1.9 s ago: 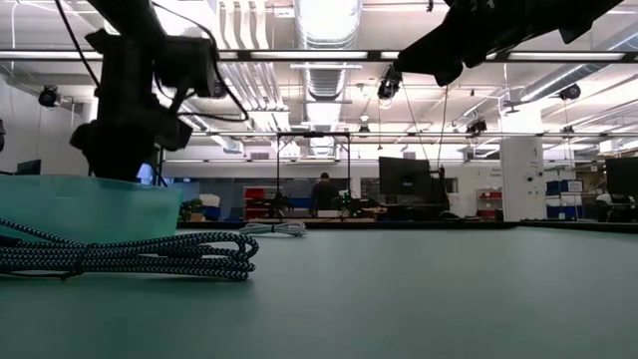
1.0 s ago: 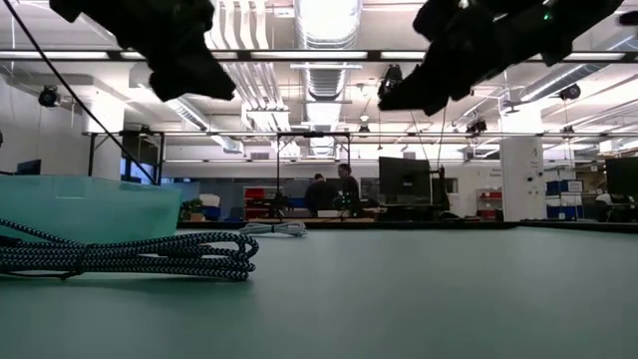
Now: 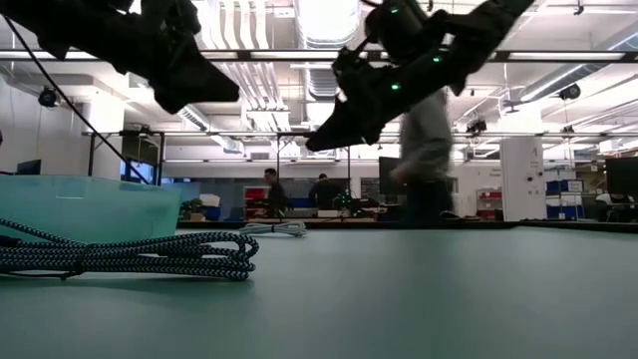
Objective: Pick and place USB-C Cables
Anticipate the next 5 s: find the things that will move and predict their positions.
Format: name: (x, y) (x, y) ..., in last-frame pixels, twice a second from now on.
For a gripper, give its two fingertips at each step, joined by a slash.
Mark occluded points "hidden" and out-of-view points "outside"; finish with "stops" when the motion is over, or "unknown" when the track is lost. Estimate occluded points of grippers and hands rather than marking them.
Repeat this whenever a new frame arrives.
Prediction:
white coiled cable: (273, 229) (273, 229) (273, 229) (273, 229) (273, 229) (272, 227) (269, 225) (279, 197) (289, 169) (293, 92) (293, 38)
robot's left gripper: (234, 94)/(234, 88) (223, 74)/(223, 67) (217, 80)/(218, 74) (222, 84)/(224, 79) (224, 87)/(225, 83) (226, 84)/(227, 79) (229, 82)/(231, 77) (230, 77)/(232, 71) (234, 62)/(235, 55) (235, 52)/(236, 44) (238, 48)/(238, 39)
robot's right gripper: (311, 144)/(314, 146) (284, 171)/(289, 171) (291, 213)/(299, 212) (294, 221)/(302, 219) (295, 227)/(303, 225) (297, 225)/(299, 225) (296, 222)/(296, 222) (301, 199)/(301, 199) (316, 172)/(316, 172) (318, 108)/(318, 108) (312, 56)/(312, 56)

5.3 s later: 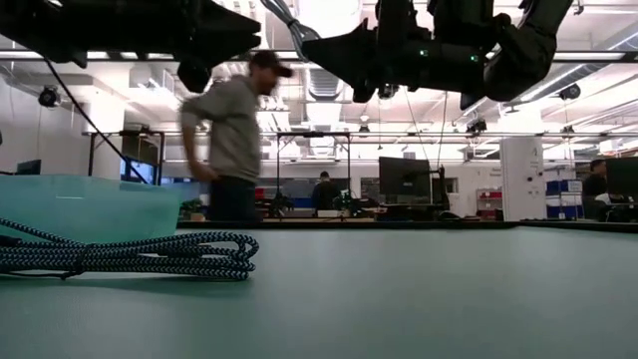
white coiled cable: (289, 24) (288, 27) (287, 30) (286, 34) (286, 38) (287, 40) (286, 43) (264, 77) (199, 105) (131, 131) (96, 155)
robot's left gripper: (256, 38)/(256, 29) (277, 34)/(276, 23) (279, 28)/(279, 17) (280, 27)/(280, 19) (280, 34)/(281, 29) (281, 32)/(281, 31) (280, 34)/(281, 33) (263, 58)/(263, 57) (200, 102)/(201, 101) (139, 124)/(140, 124) (110, 152)/(111, 153)
robot's right gripper: (307, 50)/(307, 50) (303, 53)/(303, 54) (303, 54)/(303, 54) (303, 55)/(303, 55) (303, 62)/(303, 63) (302, 65)/(303, 68) (302, 61)/(304, 74) (329, 67)/(328, 81) (351, 59)/(349, 71) (354, 64)/(351, 75) (357, 73)/(354, 83)

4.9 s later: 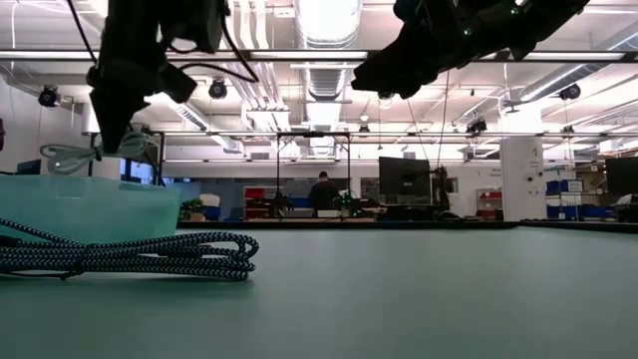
white coiled cable: (96, 153) (97, 167) hidden hidden hidden hidden hidden hidden hidden hidden hidden
robot's left gripper: (109, 148)/(109, 148) (111, 165)/(111, 166) (109, 184)/(109, 185) (112, 187)/(112, 189) (112, 187)/(113, 189) (112, 185)/(112, 186) (108, 183)/(111, 188) (112, 160)/(115, 163) (177, 126)/(179, 118) (177, 83)/(170, 61) (163, 53)/(148, 25)
robot's right gripper: (356, 72)/(354, 82) (358, 75)/(355, 85) (358, 75)/(355, 85) (358, 76)/(355, 86) (359, 78)/(356, 88) (359, 79)/(356, 89) (359, 79)/(356, 89) (360, 80)/(357, 90) (358, 65)/(353, 86) (336, 50)/(329, 79) (309, 81)/(304, 108)

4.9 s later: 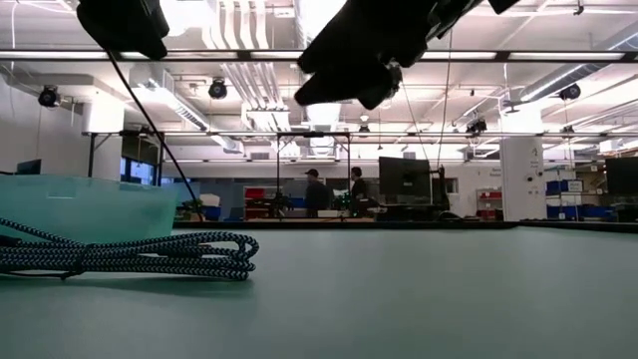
blue-black braided cable: (120, 255) (120, 255) (120, 255) (122, 256) (124, 257) (127, 258) (128, 207) (129, 142) (133, 81) (101, 120) (84, 148)
robot's left gripper: (161, 52)/(145, 23) (163, 61)/(149, 35) (138, 189)/(108, 186) (122, 216)/(83, 215) (100, 225)/(49, 220) (97, 259)/(46, 260) (78, 266)/(73, 266) (82, 199)/(77, 198) (139, 82)/(137, 80) (111, 125)/(112, 124) (89, 151)/(91, 151)
robot's right gripper: (309, 64)/(305, 94) (325, 152)/(317, 166) (323, 154)/(315, 164) (324, 156)/(316, 166) (326, 158)/(317, 168) (326, 161)/(318, 169) (328, 162)/(319, 170) (350, 170)/(335, 173) (339, 129)/(324, 132) (334, 92)/(324, 95) (343, 2)/(339, 9)

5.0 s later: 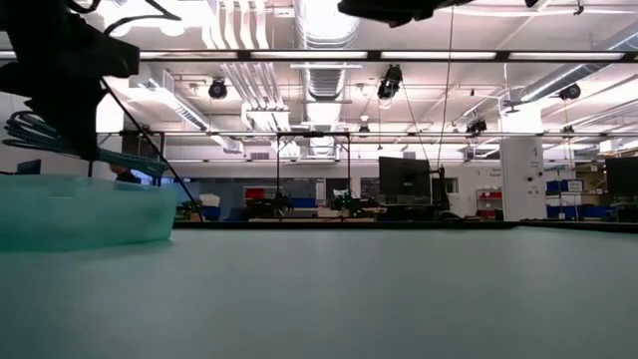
blue-black braided cable: (84, 148) (82, 151) (81, 154) (78, 158) (74, 161) (70, 165) hidden hidden hidden hidden hidden
robot's left gripper: (89, 151)/(91, 151) (86, 149)/(88, 150) (85, 154)/(88, 154) (82, 165)/(84, 166) (80, 166)/(82, 167) (76, 166)/(80, 169) (81, 159)/(89, 165) (127, 140)/(129, 141) (181, 79)/(181, 79) (163, 68)/(163, 68) (148, 72)/(147, 72)
robot's right gripper: (343, 2)/(339, 9) outside outside outside outside outside outside outside outside/(362, 5) (371, 11)/(362, 17) (371, 16)/(363, 22)

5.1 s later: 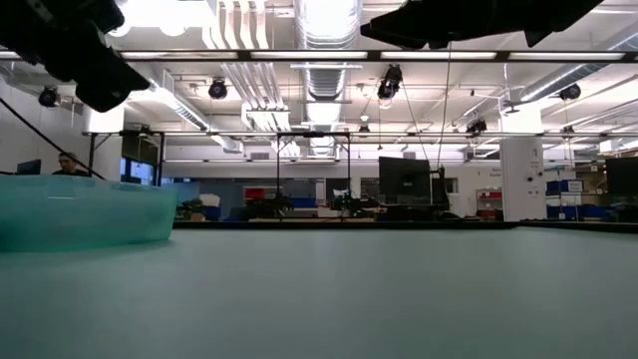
robot's left gripper: (145, 82)/(144, 82) (132, 99)/(132, 98) (129, 123)/(129, 122) (132, 116)/(132, 116) (132, 116)/(132, 116) (132, 116)/(132, 116) (132, 116)/(132, 116) (132, 116)/(132, 116) (132, 118)/(132, 117) stops
robot's right gripper: (371, 21)/(363, 26) (400, 16)/(390, 23) (436, 8)/(425, 15) (460, 22)/(452, 29) (491, 15)/(482, 23) (503, 18)/(493, 25) (506, 33)/(494, 41) (496, 86)/(487, 94) (493, 95)/(485, 102) stops

